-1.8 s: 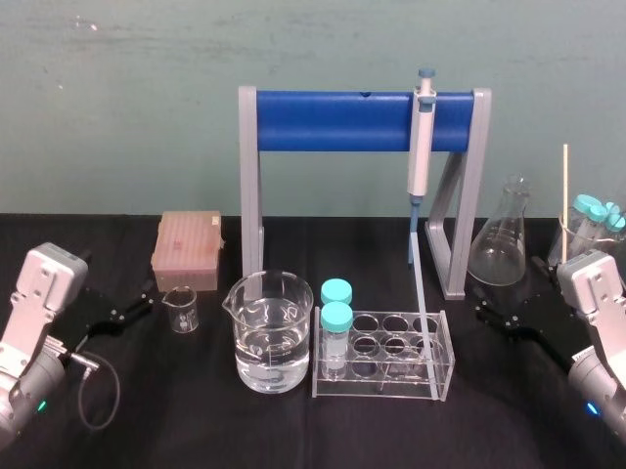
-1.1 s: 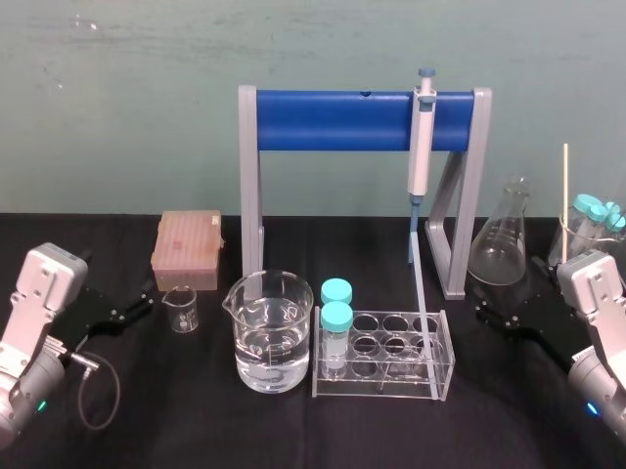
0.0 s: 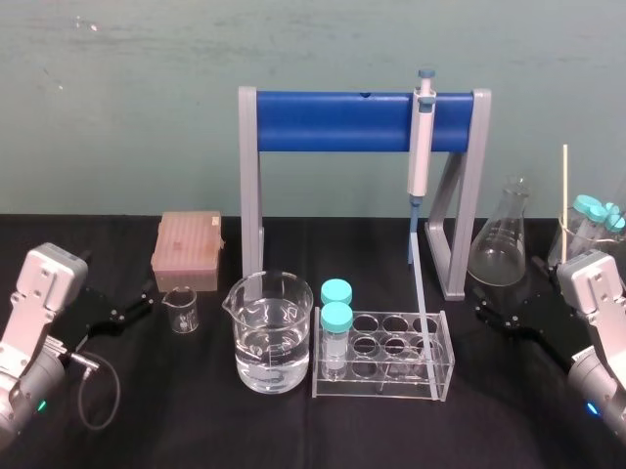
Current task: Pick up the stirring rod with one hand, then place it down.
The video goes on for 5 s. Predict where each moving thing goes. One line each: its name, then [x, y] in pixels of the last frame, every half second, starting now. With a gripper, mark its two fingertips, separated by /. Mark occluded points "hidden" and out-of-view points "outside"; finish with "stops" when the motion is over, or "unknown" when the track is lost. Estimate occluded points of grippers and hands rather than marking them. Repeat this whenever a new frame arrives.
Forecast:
robot's right gripper: [475, 293]/[529, 266] [475, 293]/[529, 266] [483, 274]/[539, 248] [439, 271]/[493, 236] [407, 268]/[458, 236] [397, 262]/[440, 240] [386, 271]/[426, 252] [385, 274]/[424, 255] [387, 271]/[421, 256] [397, 267]/[413, 259] [406, 266]/[410, 264]

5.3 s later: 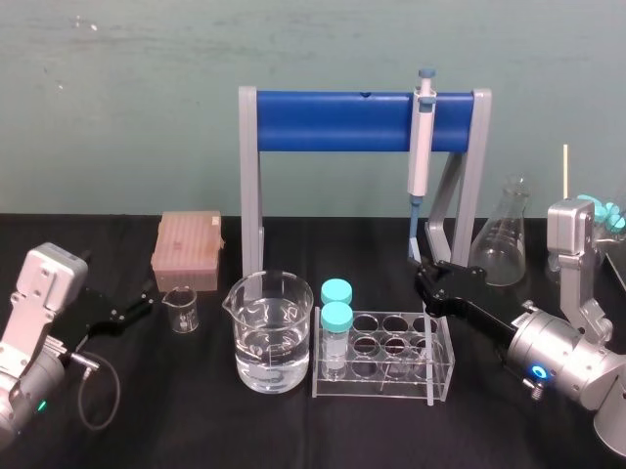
white stirring rod: [425, 321] [432, 289] [440, 257] [448, 224] [452, 216] stops
robot's right gripper: [406, 266]/[410, 264] [417, 228]/[421, 227] [417, 143]/[421, 141] [437, 143]/[442, 140] [442, 167]/[447, 164] stops

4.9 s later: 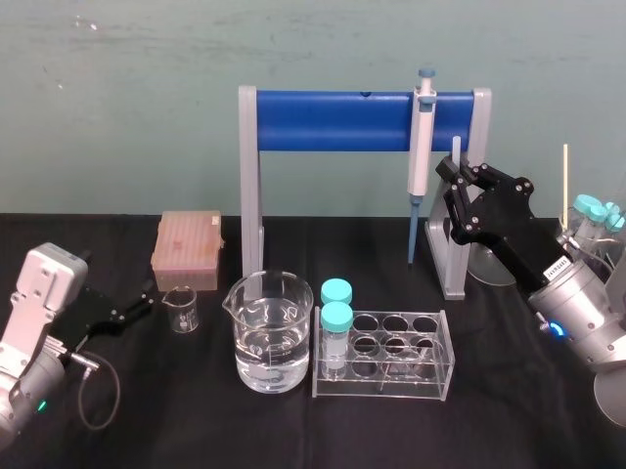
white stirring rod: [452, 213] [452, 213] [452, 213] [452, 213] [452, 213] [444, 218] [437, 239] [430, 259] [429, 268] [424, 284] [417, 303]
robot's right gripper: [441, 163]/[446, 160] [441, 163]/[446, 160] [441, 163]/[446, 160] [441, 163]/[446, 160] [441, 161]/[446, 158] [432, 169]/[437, 165] [423, 190]/[428, 186] [415, 209]/[420, 206] [414, 219]/[418, 216] [405, 238]/[409, 235] [396, 257]/[400, 254]

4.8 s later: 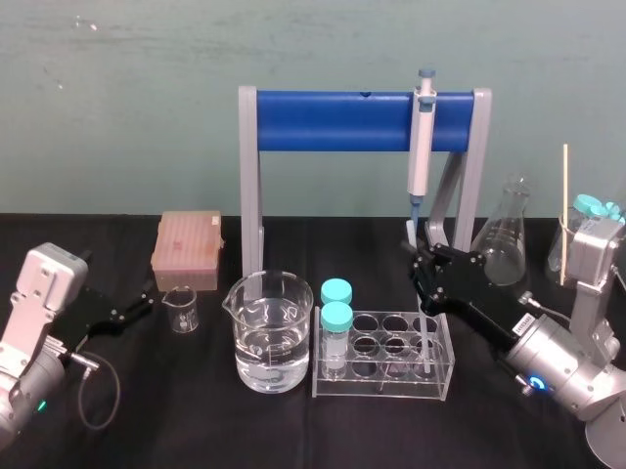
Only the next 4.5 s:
white stirring rod: [420, 297] [414, 313] [414, 313] [411, 319] stops
robot's right gripper: [399, 250]/[403, 247] [391, 266]/[395, 263] [392, 265]/[396, 262] [387, 266]/[398, 257] [375, 273]/[406, 249] [372, 274]/[412, 244] [437, 219]/[490, 201] [467, 269]/[519, 261] [467, 271]/[518, 263] unknown

